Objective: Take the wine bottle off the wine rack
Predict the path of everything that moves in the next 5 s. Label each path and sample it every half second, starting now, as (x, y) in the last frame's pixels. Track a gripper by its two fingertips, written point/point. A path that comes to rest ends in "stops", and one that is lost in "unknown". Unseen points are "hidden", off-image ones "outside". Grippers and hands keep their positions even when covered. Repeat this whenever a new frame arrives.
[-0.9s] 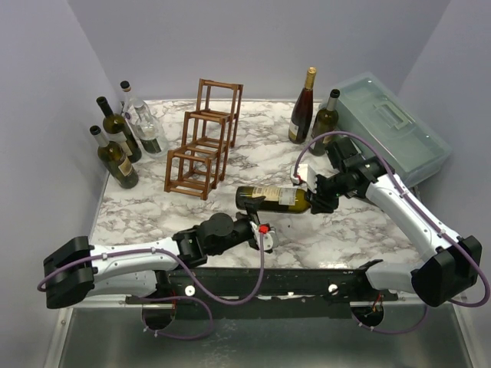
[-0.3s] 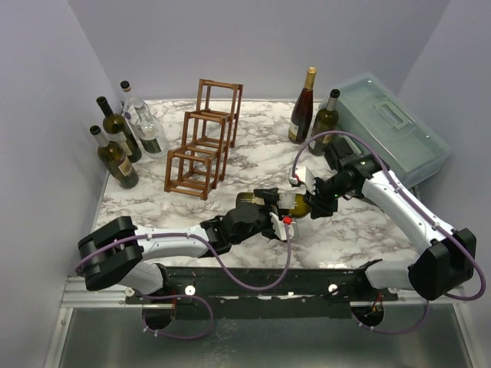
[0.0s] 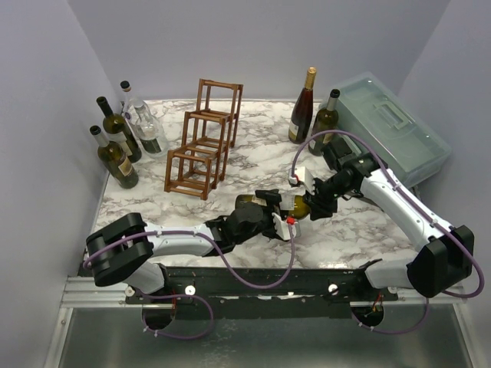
green wine bottle with label: (279, 206) (279, 206) (278, 208) (278, 210) (279, 198) (284, 194) (289, 198) (300, 191) (317, 161) (323, 155) (323, 155)
robot's left gripper: (278, 191)/(283, 217) (279, 192)/(283, 214) (274, 195)/(281, 217) (269, 199)/(279, 220) (267, 194)/(284, 210) (277, 189)/(297, 201) (282, 192)/(301, 205) (286, 189)/(306, 203) (277, 190)/(296, 207) (262, 188)/(283, 205) (243, 182)/(266, 198)
robot's right gripper: (311, 217)/(311, 210) (310, 217)/(311, 210) (304, 215)/(306, 198) (296, 178)/(306, 157) (307, 157)/(318, 158) (301, 157)/(308, 157) (300, 155)/(302, 154) (303, 152)/(306, 149) (319, 129)/(325, 126) (321, 127)/(333, 121) (324, 112)/(350, 101)

